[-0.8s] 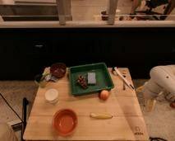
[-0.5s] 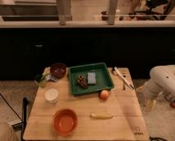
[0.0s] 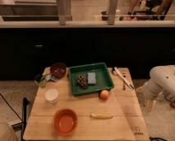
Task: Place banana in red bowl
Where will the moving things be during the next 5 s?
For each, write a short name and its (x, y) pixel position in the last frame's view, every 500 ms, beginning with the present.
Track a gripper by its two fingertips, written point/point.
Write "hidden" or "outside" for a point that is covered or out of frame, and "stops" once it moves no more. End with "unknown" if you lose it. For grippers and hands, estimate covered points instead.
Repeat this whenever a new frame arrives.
robot's right gripper: (147, 113)/(137, 94) (147, 113)/(137, 94) (147, 113)/(137, 94) (144, 115)/(134, 96) (141, 119)/(130, 99) (137, 122)/(126, 102) (132, 125)/(120, 106) (126, 127)/(114, 109) (123, 127)/(111, 109) (120, 127)/(108, 109) (117, 127)/(105, 110)

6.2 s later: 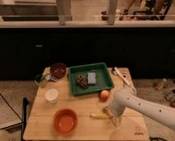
yellow banana: (101, 116) (101, 116) (101, 116) (101, 116) (101, 116) (101, 116) (101, 116) (100, 115) (97, 114) (95, 113) (93, 112)
robot's right gripper: (116, 127)/(104, 110) (116, 127)/(104, 110) (116, 127)/(104, 110) (115, 127)/(103, 110) (113, 127)/(101, 110) (113, 126)/(100, 110) (110, 126)/(98, 110) (104, 122)/(98, 115) (101, 119)/(100, 118) (102, 116)/(101, 115) (102, 114)/(101, 113)

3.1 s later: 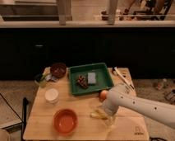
yellow banana: (101, 116) (99, 115) (97, 114) (95, 113) (92, 112) (90, 111) (88, 110) (85, 109) (83, 108) (81, 107) (78, 106)
robot's right gripper: (109, 126)/(98, 110) (103, 121)/(99, 116) (101, 119)/(100, 118) (102, 116)/(101, 115) (101, 114)/(99, 112) (98, 111)/(97, 110) (96, 108)/(95, 107) (92, 107)/(91, 106) (90, 106)/(89, 106) (86, 107)/(84, 106) (80, 108)/(79, 107)

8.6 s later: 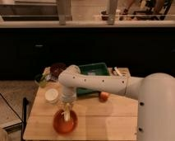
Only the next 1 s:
robot's right gripper: (67, 112)/(66, 112) (68, 111)/(64, 112) (73, 112)/(56, 114)

